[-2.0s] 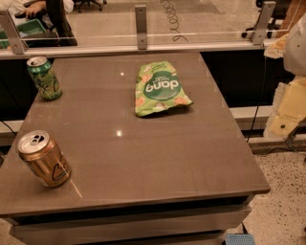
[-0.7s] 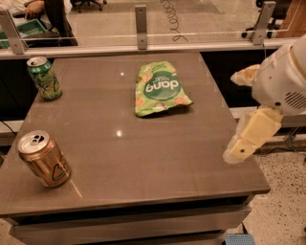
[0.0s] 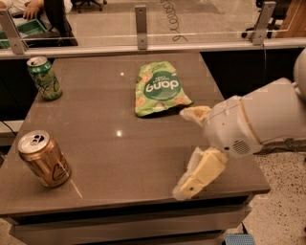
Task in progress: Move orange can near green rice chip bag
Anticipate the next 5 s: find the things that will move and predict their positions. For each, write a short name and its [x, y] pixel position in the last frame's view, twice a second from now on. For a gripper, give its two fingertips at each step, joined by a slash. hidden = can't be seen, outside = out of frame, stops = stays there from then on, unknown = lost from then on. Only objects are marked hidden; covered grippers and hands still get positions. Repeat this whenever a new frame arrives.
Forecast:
orange can: [45, 159] [45, 159] [45, 159] [45, 159] [45, 159] [45, 159] [45, 159] [45, 159] [47, 158] [63, 155] [103, 151]
robot gripper: [181, 113]/[176, 196] [151, 120]/[144, 205] [148, 117]/[139, 203] [140, 117]/[129, 203] [114, 120]/[99, 200] [91, 121]/[72, 198] [73, 120]/[47, 197] [51, 122]/[23, 193] [42, 131]/[21, 181] [56, 135]/[39, 172] [98, 131]/[80, 166]

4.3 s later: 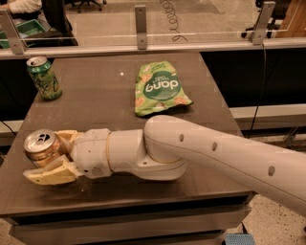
orange can: [50, 156] [90, 152] [130, 148] [161, 146] [163, 146] [173, 133] [186, 115] [193, 109] [195, 103] [193, 98] [192, 96]
robot gripper: [42, 136]/[25, 174] [84, 132]/[66, 168] [125, 128]/[108, 163] [157, 126]/[139, 159] [160, 126]/[141, 159] [173, 114]/[153, 142] [187, 100]/[167, 122] [194, 95]/[174, 113] [197, 90]/[178, 106] [194, 85]/[177, 101] [193, 84]/[176, 100]

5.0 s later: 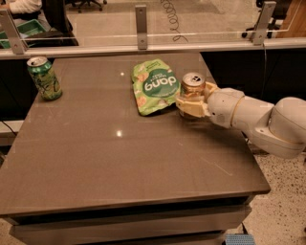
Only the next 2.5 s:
robot gripper: [193, 84]/[176, 100] [194, 82]/[172, 103] [195, 80]/[168, 107] [197, 78]/[164, 112] [202, 77]/[166, 114] [216, 72]/[182, 117]

